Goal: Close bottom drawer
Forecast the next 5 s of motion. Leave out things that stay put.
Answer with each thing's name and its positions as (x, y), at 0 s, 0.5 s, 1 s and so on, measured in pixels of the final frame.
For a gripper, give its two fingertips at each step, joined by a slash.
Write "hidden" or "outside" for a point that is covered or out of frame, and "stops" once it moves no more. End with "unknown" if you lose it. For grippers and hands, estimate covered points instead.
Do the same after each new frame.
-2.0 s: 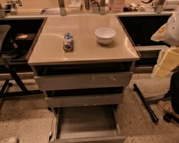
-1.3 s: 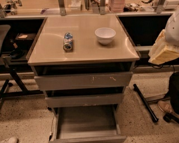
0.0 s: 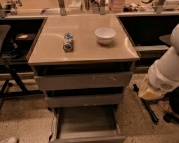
gripper with yellow padded fingers: (139, 94)/(140, 97) (139, 100)/(140, 102) (133, 111)/(135, 113) (126, 124)/(128, 127) (119, 135)/(121, 139) (118, 138)/(120, 140) (114, 141)/(117, 142) (112, 142)/(114, 142) outside outside outside

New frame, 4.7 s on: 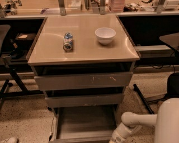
gray wooden drawer: (87, 125) (87, 125) (87, 125) (87, 125) (87, 125) (87, 125) (87, 122) (87, 119) stops

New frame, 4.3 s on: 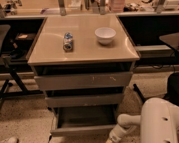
gray wooden drawer: (87, 119) (87, 119) (87, 119) (87, 119) (87, 119) (86, 114) (86, 112) stops
gripper with yellow padded fingers: outside outside outside (102, 135)/(104, 137) (102, 135)/(104, 137) (101, 139)/(103, 141) (101, 140)/(103, 142) (101, 138)/(102, 140) (100, 134)/(102, 136) (100, 129)/(102, 132) (100, 126)/(102, 128)

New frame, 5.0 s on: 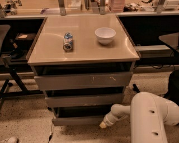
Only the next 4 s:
gray wooden drawer: (86, 112) (86, 112) (86, 112) (86, 111) (86, 110) (85, 109) stops
gripper with yellow padded fingers: (100, 126)/(102, 128) (100, 123)/(102, 125) (100, 121)/(102, 124) (100, 121)/(102, 123) (100, 123)/(102, 125) (99, 127)/(101, 129) (99, 130)/(100, 132) (109, 125)/(110, 128) (114, 118)/(115, 121)

